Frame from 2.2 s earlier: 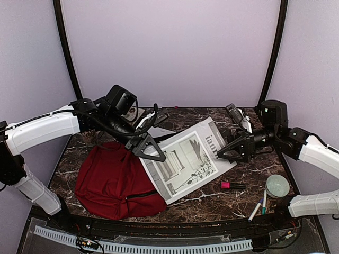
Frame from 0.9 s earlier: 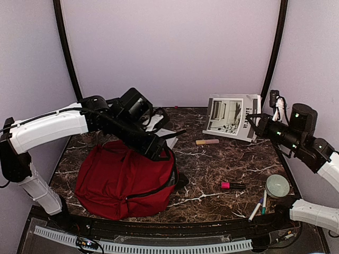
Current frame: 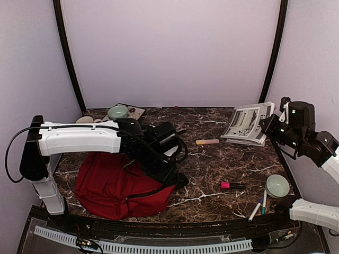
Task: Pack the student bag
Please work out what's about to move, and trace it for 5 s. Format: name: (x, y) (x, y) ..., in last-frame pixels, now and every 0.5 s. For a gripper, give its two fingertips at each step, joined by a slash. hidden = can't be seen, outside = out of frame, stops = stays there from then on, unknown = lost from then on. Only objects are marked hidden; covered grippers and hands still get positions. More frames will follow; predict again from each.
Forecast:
red backpack: (126, 179) (126, 179) (127, 179) (128, 179) (128, 178) (128, 178) (129, 178) (132, 178) (137, 176) (140, 175) (142, 175)
grey ianra book with photo cover: (249, 124) (244, 126) (229, 127) (216, 142) (205, 160) (192, 170) (176, 166) (164, 163) (153, 162) (143, 165) hidden
robot's left gripper: (161, 177)/(174, 183) (162, 180)/(162, 180) (153, 167)/(154, 168) (148, 165)/(149, 165) (147, 161)/(147, 161) (147, 160)/(148, 160) (150, 160)/(150, 160) (153, 157)/(153, 157) (160, 146)/(160, 146) (162, 140)/(163, 139) (166, 138)/(166, 138)
robot's right gripper: (261, 121)/(262, 122) (265, 122)/(266, 123) (249, 121)/(250, 122) (236, 132)/(236, 133) (232, 147)/(232, 148) (215, 158)/(215, 159) (198, 156)/(199, 157) (185, 148)/(185, 148) (169, 151)/(170, 151) (157, 154)/(158, 155) (147, 153)/(148, 154)

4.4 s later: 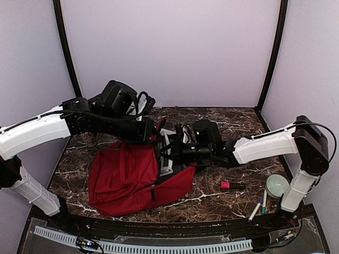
red backpack: (140, 175) (142, 175) (144, 176) (145, 177) (145, 178) (145, 179) (145, 179) (144, 179) (140, 179) (136, 180) (133, 180)
grey ianra book with photo cover: (143, 165) hidden hidden hidden (141, 176) (141, 177) (141, 177) (140, 178) (136, 179) (131, 181) (129, 182)
robot's left gripper: (162, 140)/(162, 140) (165, 139)/(166, 139) (166, 138)/(167, 138) (164, 141)/(165, 141) (162, 149)/(162, 149) (160, 153)/(161, 153) (156, 157)/(156, 157) (138, 159)/(139, 159) (113, 153)/(114, 153) (116, 157)/(117, 157) (119, 157)/(119, 157)
robot's right gripper: (159, 154)/(159, 154) (147, 153)/(148, 154) (148, 157)/(155, 161) (157, 147)/(169, 151) (178, 134)/(194, 138) (208, 129)/(225, 135) (208, 139)/(224, 146) (200, 135)/(216, 141) (187, 138)/(202, 143) (175, 132)/(188, 138) (178, 120)/(188, 126)

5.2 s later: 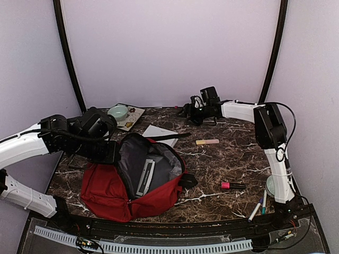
white book with small brown stripes: (159, 138) (159, 138) (158, 138) (157, 137) (156, 136) (155, 136) (153, 132) (160, 119) (173, 110) (188, 113) (195, 116)
robot's left gripper: (119, 158)/(120, 158) (119, 158)/(120, 158) (119, 158)/(120, 158) (119, 157)/(119, 157) (119, 158)/(119, 158) (118, 158)/(119, 158) (118, 158)/(119, 158) (120, 150)/(121, 150) (122, 149)/(123, 149) (130, 146)/(131, 146) (135, 145)/(136, 145)
robot's right gripper: (177, 116)/(185, 122) (172, 133)/(177, 137) (173, 135)/(176, 137) (171, 135)/(175, 138) (171, 130)/(175, 133) (171, 130)/(173, 132) (170, 129)/(170, 129) (176, 98)/(176, 98) (188, 88)/(188, 88) (203, 89)/(203, 89) (214, 89)/(214, 89)

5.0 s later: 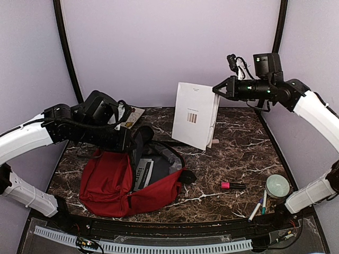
red backpack: (131, 176) (131, 175) (131, 175) (131, 175) (130, 175) (133, 173) (141, 170) (143, 172) (140, 174) stops
white book with small brown stripes: (195, 115) (190, 125) (174, 158) (166, 171) (168, 177) (169, 170) (174, 163) (169, 162) (160, 170) stops
robot's left gripper: (135, 146)/(136, 146) (139, 144)/(140, 144) (138, 143)/(139, 143) (139, 146)/(139, 145) (139, 146)/(140, 146) (161, 138)/(162, 138) (169, 135)/(170, 135) (166, 141)/(167, 140) (158, 148)/(159, 147) (150, 147)/(150, 147) (145, 153)/(146, 152)
robot's right gripper: (213, 90)/(213, 90) (215, 97)/(215, 97) (202, 129)/(202, 129) (192, 149)/(192, 149) (197, 162)/(197, 162) (198, 157)/(198, 157) (208, 151)/(208, 151) (193, 156)/(193, 156) (182, 170)/(183, 171) (176, 172)/(180, 178) (175, 167)/(188, 172)

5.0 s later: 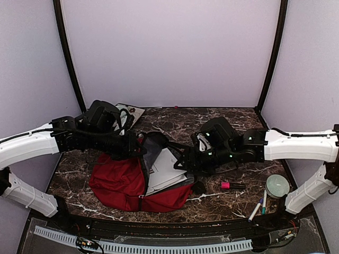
red backpack: (140, 176) (140, 176) (139, 176) (130, 175) (129, 175) (131, 176) (135, 177) stops
white book with small brown stripes: (158, 171) (158, 171) (156, 171) (142, 169) (134, 167) (135, 169) hidden hidden hidden hidden hidden
robot's left gripper: (145, 153)/(146, 152) (146, 153)/(146, 153) (146, 154)/(147, 154) (147, 156)/(148, 156) (147, 157)/(148, 157) (163, 163)/(164, 163) (175, 167)/(190, 166) (130, 149)/(143, 152) (118, 161)/(131, 166) (111, 168)/(125, 173) (106, 172)/(120, 176)
robot's right gripper: (175, 167)/(188, 172) (177, 173)/(191, 173) (172, 178)/(185, 178) (152, 176)/(163, 177) (153, 170)/(165, 170) (189, 161)/(203, 162) (199, 158)/(213, 159) (190, 159)/(203, 155) (167, 190)/(174, 171) (158, 207)/(158, 186) (158, 211)/(156, 191)

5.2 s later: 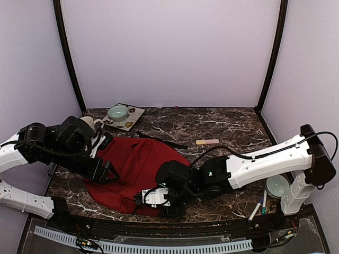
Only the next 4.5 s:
red backpack: (137, 177) (138, 178) (142, 177) (145, 177) stops
robot's left gripper: (105, 174)/(119, 178) (107, 175)/(120, 180) (114, 172)/(125, 178) (122, 169)/(131, 178) (143, 184)/(150, 199) (150, 192)/(155, 207) (140, 185)/(147, 197) (130, 183)/(137, 192) (127, 183)/(134, 190) (125, 184)/(133, 191)
robot's right gripper: (157, 216)/(156, 199) (161, 208)/(161, 208) (182, 192)/(182, 191) (186, 189)/(192, 172) (193, 183)/(203, 167) (196, 182)/(207, 167) (186, 191)/(194, 174) (178, 201)/(182, 182) (175, 209)/(177, 190) (169, 209)/(170, 192)

